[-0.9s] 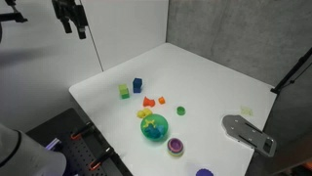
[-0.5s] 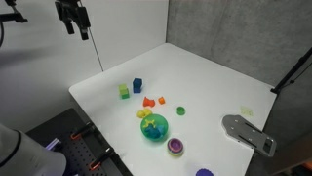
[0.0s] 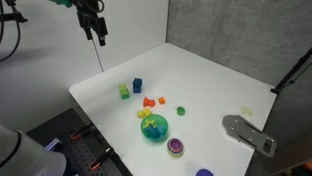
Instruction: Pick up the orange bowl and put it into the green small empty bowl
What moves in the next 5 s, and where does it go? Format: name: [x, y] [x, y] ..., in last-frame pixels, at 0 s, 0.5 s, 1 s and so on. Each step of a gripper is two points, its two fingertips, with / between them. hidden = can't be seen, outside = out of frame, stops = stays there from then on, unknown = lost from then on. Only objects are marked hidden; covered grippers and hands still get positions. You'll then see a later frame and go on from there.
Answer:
small orange bowl: [161, 100] [161, 100] [161, 100] [161, 100] [161, 100] [161, 100] [161, 100] [161, 100] [164, 100] [171, 101] [177, 102]
gripper: [102, 46]/[91, 40] [121, 57]/[112, 52] [134, 71]/[127, 65] [140, 80]/[134, 74] [144, 84]/[139, 76] [152, 89]/[148, 81] [159, 97]/[155, 89] [162, 100]/[158, 92] [164, 102]/[161, 96] [168, 102]/[165, 98] [180, 104]/[177, 99]

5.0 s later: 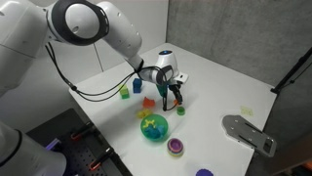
small orange bowl: [177, 102] [179, 104] [181, 106] [181, 107] stops
gripper: [180, 104]/[177, 99] [188, 108]/[186, 103] [187, 108]/[184, 103] [184, 107]/[181, 102] [183, 108]/[181, 103] [185, 108]/[183, 102] [186, 109]/[183, 101] [185, 109]/[181, 100] [180, 101]/[176, 92] [171, 97]/[167, 89] [158, 96]/[153, 86]

